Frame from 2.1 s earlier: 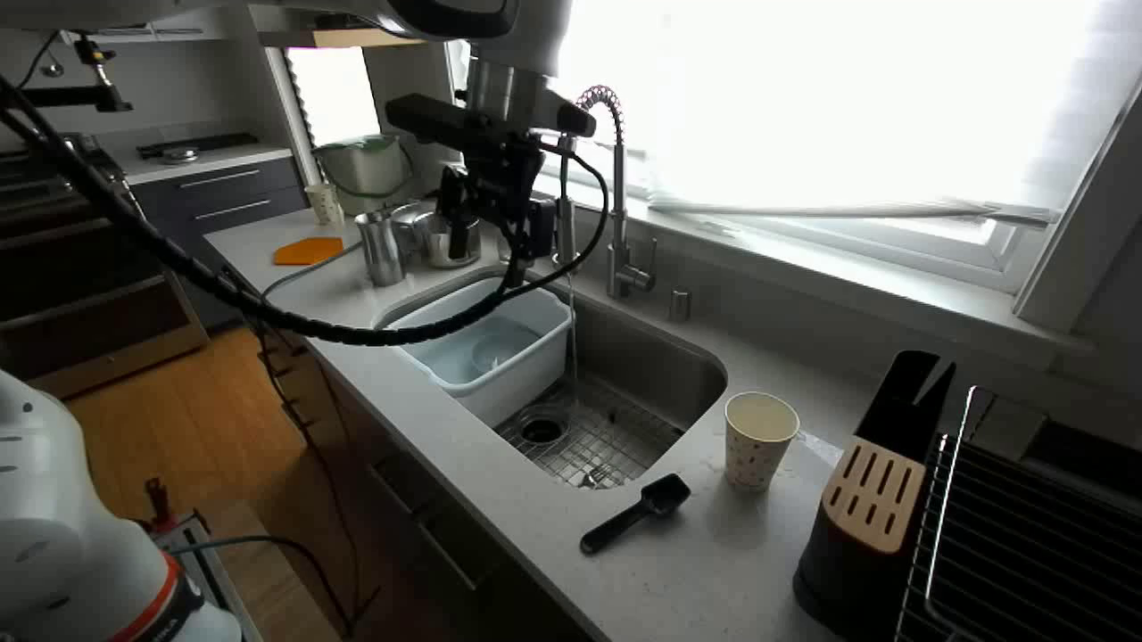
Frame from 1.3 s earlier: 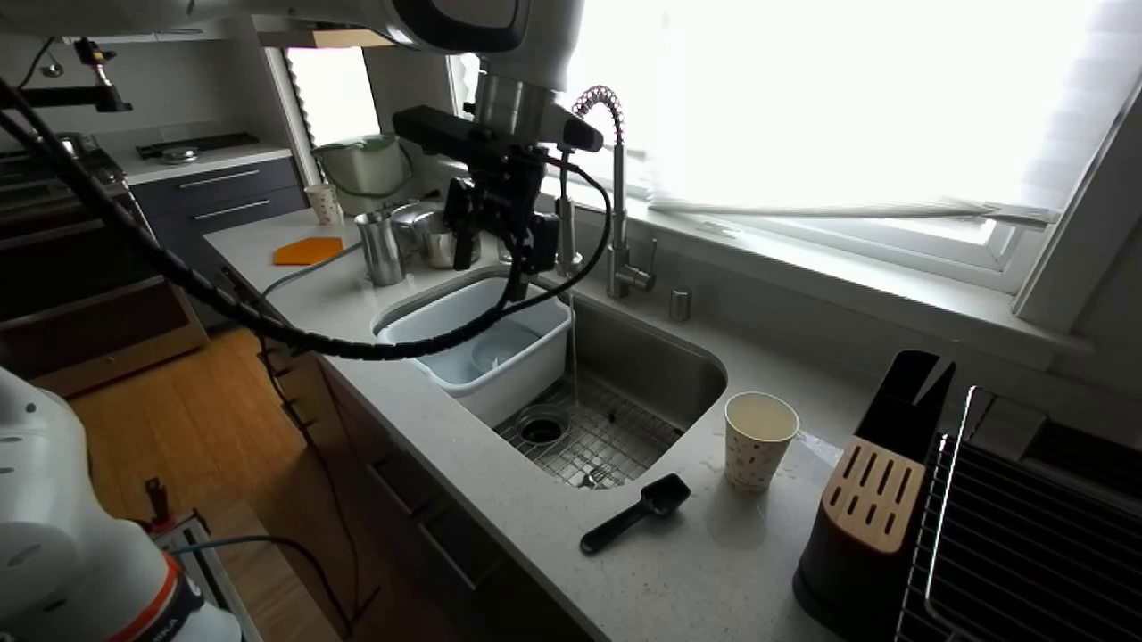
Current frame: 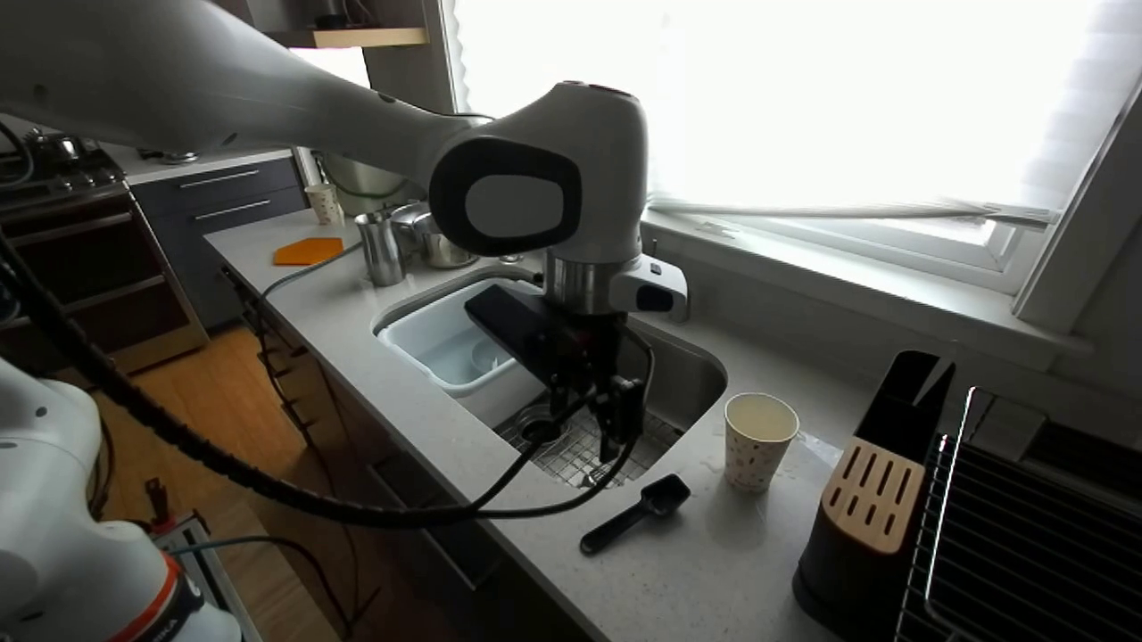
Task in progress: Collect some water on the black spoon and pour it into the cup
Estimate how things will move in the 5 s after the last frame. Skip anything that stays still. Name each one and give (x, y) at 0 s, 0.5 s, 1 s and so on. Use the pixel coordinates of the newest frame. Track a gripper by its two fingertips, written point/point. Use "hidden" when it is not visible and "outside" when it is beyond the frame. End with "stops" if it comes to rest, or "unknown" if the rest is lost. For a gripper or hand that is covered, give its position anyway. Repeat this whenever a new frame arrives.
black spoon: (639, 512) (639, 512) (639, 512) (639, 512) (639, 512) (639, 512) (639, 512) (639, 512) (639, 511) (635, 491) (619, 441)
gripper: (607, 459)/(560, 417) (621, 471)/(573, 429) (647, 503)/(599, 458) (633, 526)/(594, 475) (628, 552)/(590, 495) (641, 566)/(602, 509) (641, 557)/(611, 516) (645, 555)/(607, 500) (633, 538)/(612, 508) (631, 523)/(621, 509) (611, 457)/(600, 446)

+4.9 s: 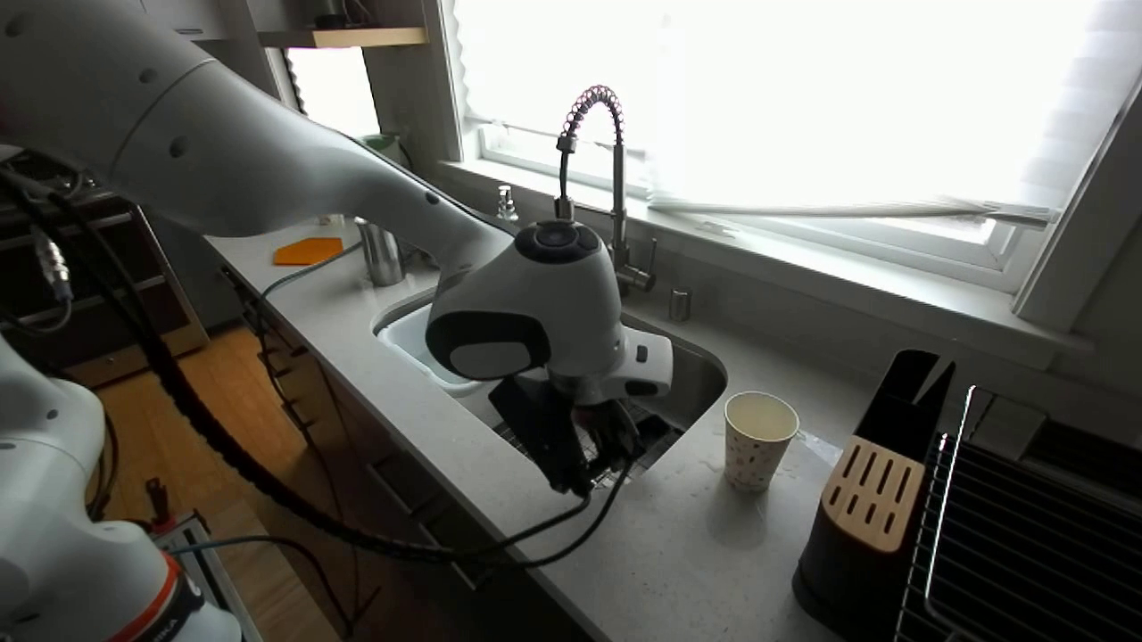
black spoon: (625, 448) (584, 394) (583, 391) (554, 370) (541, 356) (541, 352) (545, 351) (548, 350) (548, 350) (548, 350) (551, 362)
gripper: (616, 468)/(605, 456) (585, 410)/(573, 402) (585, 410)/(574, 401) (559, 384)/(548, 377) (544, 368)/(533, 362) (544, 359)/(534, 354) (546, 358)/(536, 353) (547, 355)/(537, 349) (546, 356)/(536, 351) (546, 357)/(537, 351) (543, 370)/(533, 364)

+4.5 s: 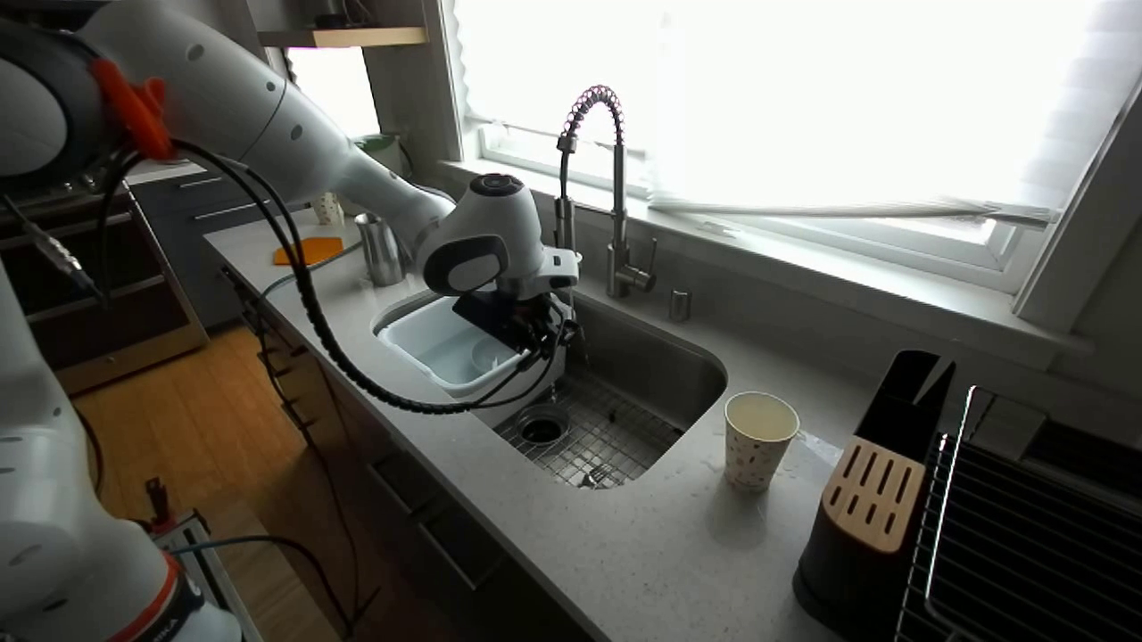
black spoon: (548, 350) (552, 363) (558, 374) (572, 368) (580, 368) (602, 374) (640, 383) (678, 392) (710, 401) (727, 407) (738, 410)
gripper: (546, 357)/(537, 352) (543, 371)/(534, 365) (558, 382)/(548, 376) (575, 378)/(564, 371) (575, 378)/(564, 371) (600, 388)/(590, 379) (628, 400)/(619, 389) (669, 414)/(659, 402) (700, 417)/(689, 405) (716, 423)/(704, 412) (728, 429)/(715, 419)

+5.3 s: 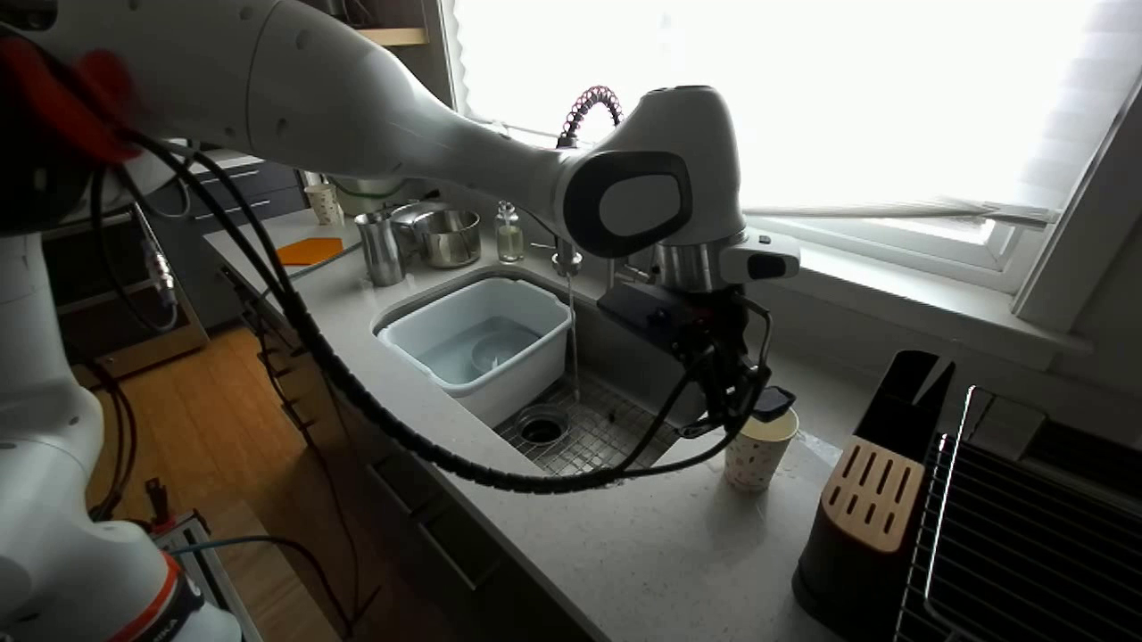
black spoon: (742, 412) (747, 411) (753, 408) (756, 403) (758, 398) (755, 389) (752, 381) stops
gripper: (733, 430)/(719, 421) (740, 430)/(726, 422) (749, 424)/(733, 418) (756, 422)/(740, 417) (757, 413)/(740, 410) (753, 404)/(737, 402) (748, 393)/(733, 392) (749, 397)/(733, 398) (754, 396)/(737, 398) stops

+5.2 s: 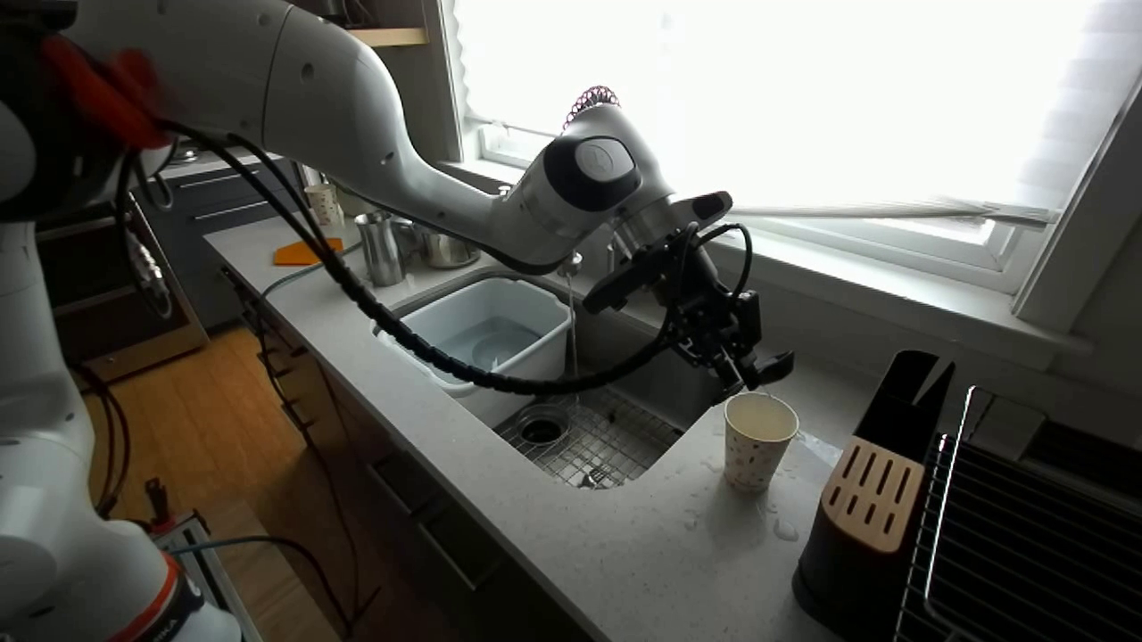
black spoon: (755, 376) (755, 373) (756, 371) (760, 370) (755, 373) (737, 382) (721, 391) (697, 423) (674, 468) (659, 501) (650, 526)
gripper: (756, 386)/(740, 390) (757, 382)/(741, 387) (756, 381)/(740, 387) (763, 377)/(746, 384) (760, 383)/(743, 390) (737, 394)/(722, 395) (712, 407)/(701, 401) (682, 438)/(675, 426) (659, 483)/(655, 468) (638, 513)/(637, 497) (629, 541)/(629, 523)

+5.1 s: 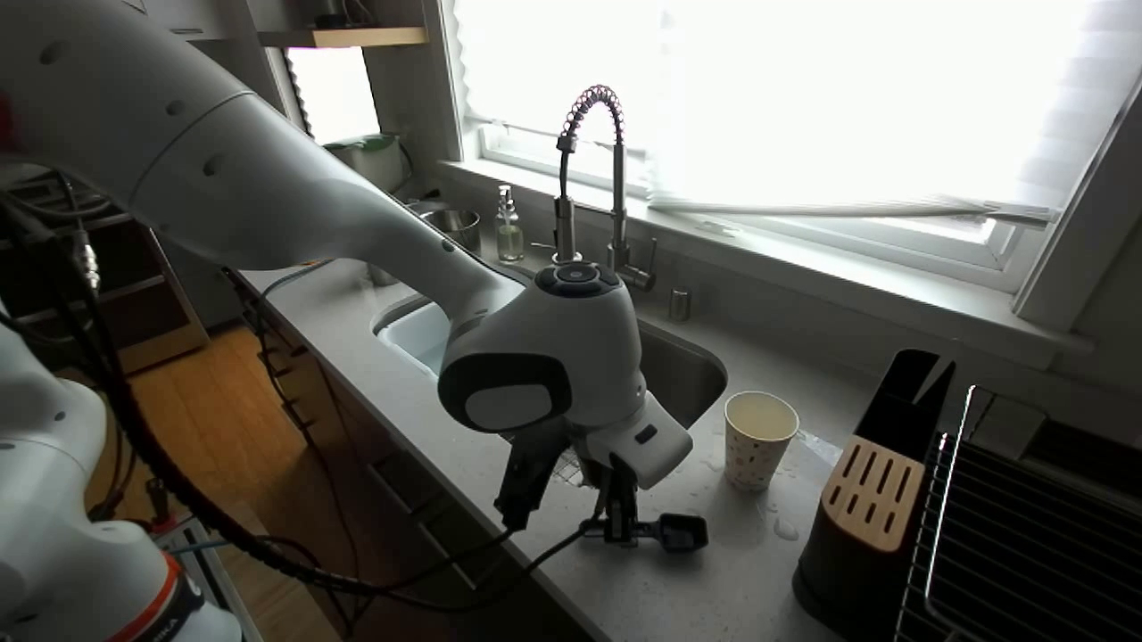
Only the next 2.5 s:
gripper: (628, 544)/(628, 526) (627, 553)/(627, 523) (646, 557)/(643, 491) (698, 522)/(680, 453) (698, 431)/(676, 373) (648, 365)/(629, 321)

